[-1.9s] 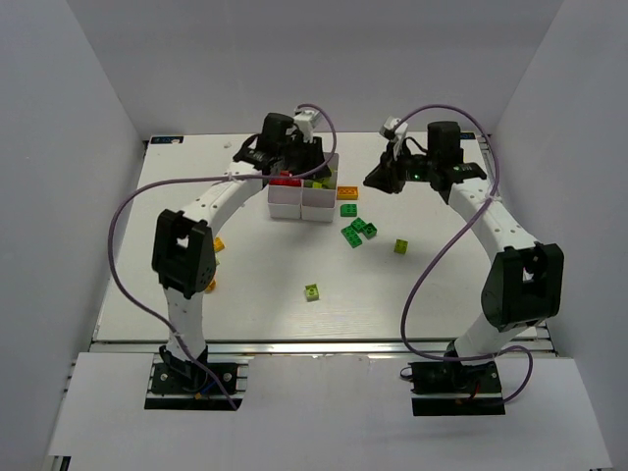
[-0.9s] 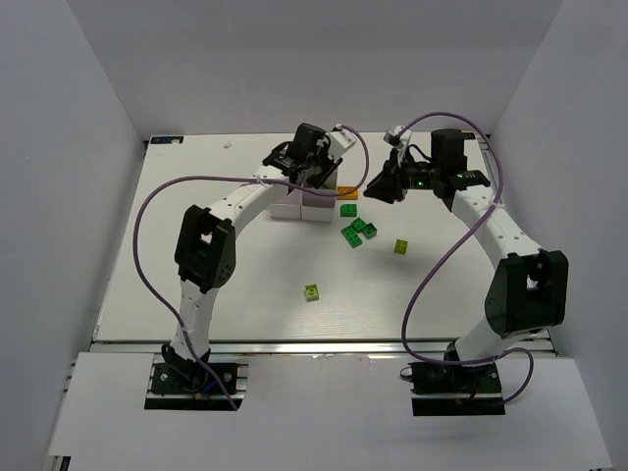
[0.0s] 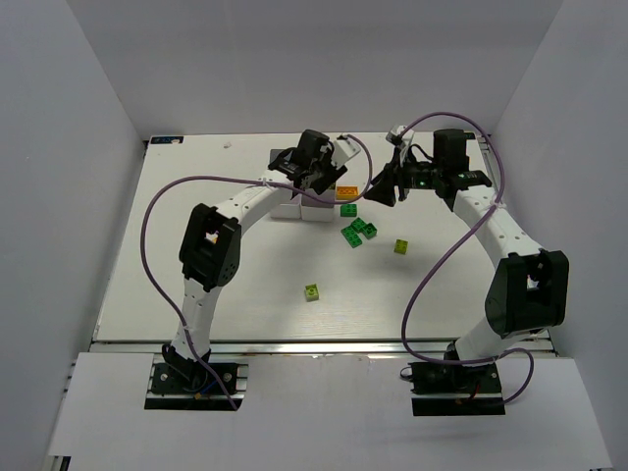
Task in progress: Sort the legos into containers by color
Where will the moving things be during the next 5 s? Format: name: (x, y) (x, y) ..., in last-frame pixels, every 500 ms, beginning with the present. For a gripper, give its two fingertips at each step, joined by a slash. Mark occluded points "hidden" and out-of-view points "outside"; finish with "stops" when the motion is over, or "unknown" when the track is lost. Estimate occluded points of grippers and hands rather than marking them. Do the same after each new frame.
lime green square brick: (400, 246) (400, 246) hidden hidden (400, 246) (388, 236) (341, 197) (315, 179) (311, 180) stops
robot's left gripper: (315, 167)/(327, 182) (315, 166)/(321, 170) (270, 188)/(300, 190) (259, 218)/(287, 210) (257, 217)/(283, 208) (254, 218)/(280, 209) (251, 222)/(276, 211) (249, 231)/(273, 218) (255, 231)/(277, 219) (270, 244)/(287, 234) (280, 261)/(300, 255)
robot's right gripper: (364, 195)/(371, 182) (374, 210)/(380, 195) (394, 251)/(399, 227) (397, 251)/(404, 227) (400, 252)/(406, 236) (394, 246)/(397, 237) (331, 191)/(333, 180) (318, 185)/(321, 174) (314, 187)/(319, 172) (318, 190)/(328, 164) (353, 193)/(365, 169)

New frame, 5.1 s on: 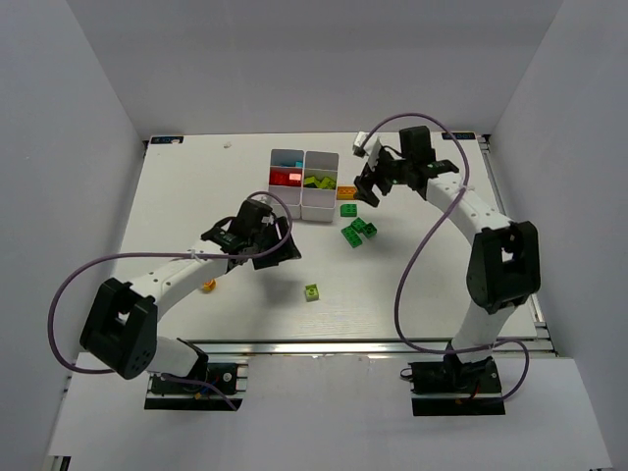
long orange brick: (347, 192) (347, 192) (347, 191) (347, 190) (347, 189) (343, 194) (323, 192) (301, 189) (288, 189) (284, 195) (285, 200)
robot's left gripper: (278, 261)/(299, 255) (249, 245)/(274, 235) (241, 244)/(266, 232) (240, 245)/(265, 232) (240, 246)/(265, 233) (246, 246)/(271, 233) (243, 250)/(267, 238) (233, 250)/(258, 236) (222, 255)/(246, 240) stops
robot's right gripper: (353, 196)/(364, 171) (346, 196)/(352, 174) (351, 194)/(358, 172) (350, 193)/(356, 173) (351, 194)/(354, 182) (358, 203)/(360, 193) (362, 189)/(365, 179) (309, 196)/(312, 185) (291, 198)/(295, 187) stops

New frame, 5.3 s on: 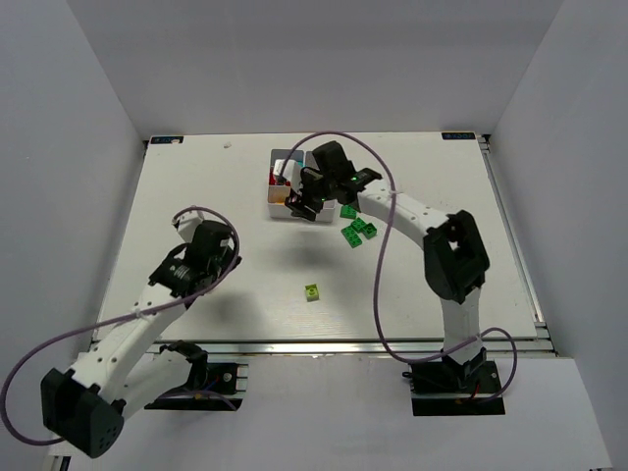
rounded orange patterned brick: hidden hidden (206, 281) (211, 277) (233, 253) (267, 202) (273, 195) (279, 187) stops
robot's left gripper: (227, 259)/(234, 254) (198, 285)/(226, 269) (191, 280)/(213, 269) (199, 279)/(213, 271) (223, 252)/(235, 242) (262, 199)/(271, 188) (274, 178)/(285, 171) (271, 182)/(284, 176) (272, 183)/(284, 178) stops
robot's right gripper: (292, 214)/(296, 195) (309, 224)/(313, 194) (313, 218)/(319, 189) (317, 215)/(323, 186) (320, 213)/(328, 185) (328, 209)/(337, 182) (331, 208)/(340, 181) (334, 206)/(343, 179) stops

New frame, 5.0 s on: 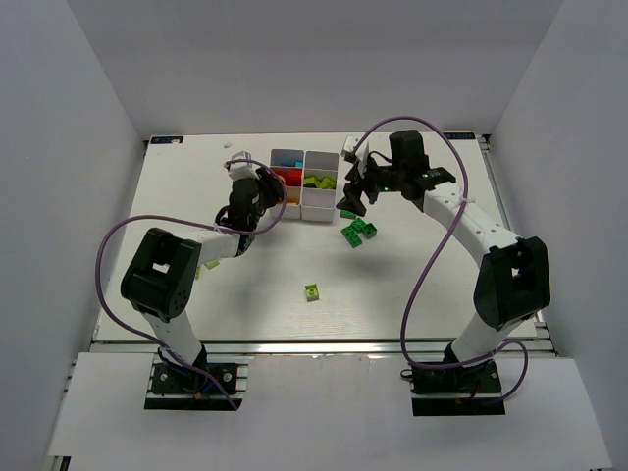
small orange brick: hidden hidden hidden hidden (217, 244) (217, 244) (218, 244) (227, 236) hidden hidden (294, 198)
robot's left gripper: (268, 185)/(281, 181) (266, 188)/(280, 184) (264, 189)/(283, 183) (248, 176)/(269, 168) (210, 239)/(232, 225) (206, 244)/(227, 234) (207, 244)/(223, 237) (214, 240)/(223, 236) (262, 197)/(273, 195) (286, 179)/(298, 179) (287, 179)/(299, 180)

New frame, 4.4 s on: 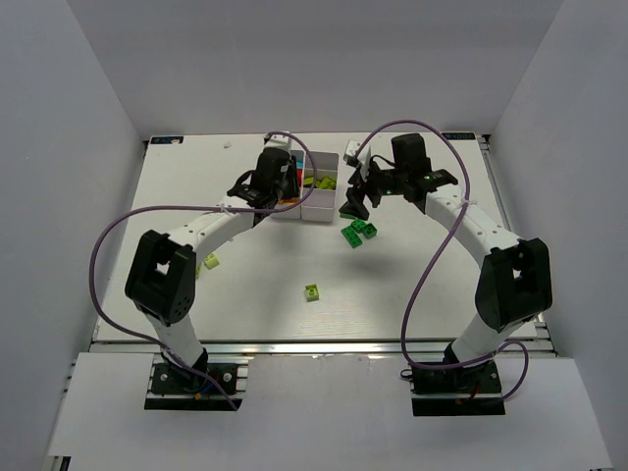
robot's left gripper: (284, 182)/(295, 182) (287, 178)/(298, 179) (288, 184)/(299, 185) (286, 184)/(297, 186) (285, 185)/(297, 186) (285, 184)/(298, 186) (295, 177)/(295, 177) (224, 189)/(248, 179) (199, 237)/(222, 222) (193, 247)/(217, 232) (196, 244)/(219, 230)
robot's right gripper: (339, 209)/(348, 182) (341, 207)/(350, 181) (342, 207)/(351, 180) (342, 207)/(352, 180) (342, 207)/(352, 180) (342, 207)/(352, 180) (344, 206)/(355, 181) (353, 216)/(368, 198) (359, 224)/(374, 210) (364, 233)/(376, 224) (370, 229)/(376, 222)

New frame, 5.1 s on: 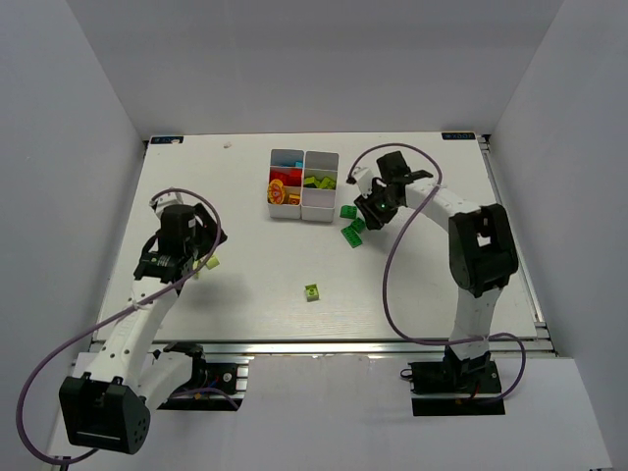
dark green rectangular brick: (348, 212) (348, 212) (348, 212) (348, 212) (348, 212) (348, 212) (348, 212) (348, 212) (348, 212) (348, 210) (358, 200)
robot's left gripper: (197, 244)/(220, 230) (212, 237)/(233, 223) (216, 241)/(236, 227) (220, 242)/(240, 228) stops
robot's right gripper: (369, 227)/(376, 220) (344, 173)/(349, 163) (320, 147)/(328, 140) (319, 152)/(327, 145) (318, 157)/(327, 150) (318, 166)/(331, 152) (356, 209)/(363, 189) (348, 213)/(354, 195) (348, 213)/(353, 194) (349, 216)/(353, 200) (359, 215)/(361, 206)

